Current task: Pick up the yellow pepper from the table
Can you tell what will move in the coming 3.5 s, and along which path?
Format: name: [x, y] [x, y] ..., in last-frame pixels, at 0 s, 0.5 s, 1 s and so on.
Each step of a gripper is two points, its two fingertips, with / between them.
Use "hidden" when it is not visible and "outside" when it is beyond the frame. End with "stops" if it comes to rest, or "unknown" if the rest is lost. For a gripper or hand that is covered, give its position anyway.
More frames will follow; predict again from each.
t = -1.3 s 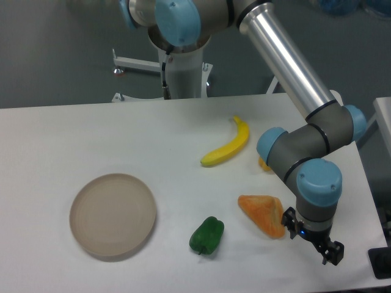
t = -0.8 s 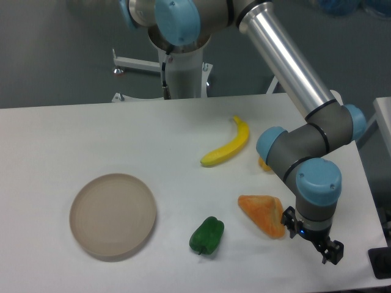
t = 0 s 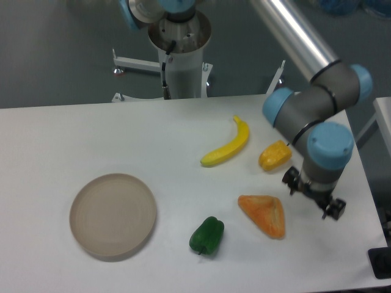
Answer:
yellow pepper: [275, 156] [275, 156] [275, 156] [275, 156] [274, 156] [275, 159] [279, 166] [283, 173]
gripper: [323, 215]/[294, 193] [317, 177]/[292, 155] [296, 162]/[275, 139] [292, 163]/[271, 140] [287, 162]/[268, 140] [285, 158]/[273, 145] [296, 166]/[283, 152] [296, 176]/[281, 162]

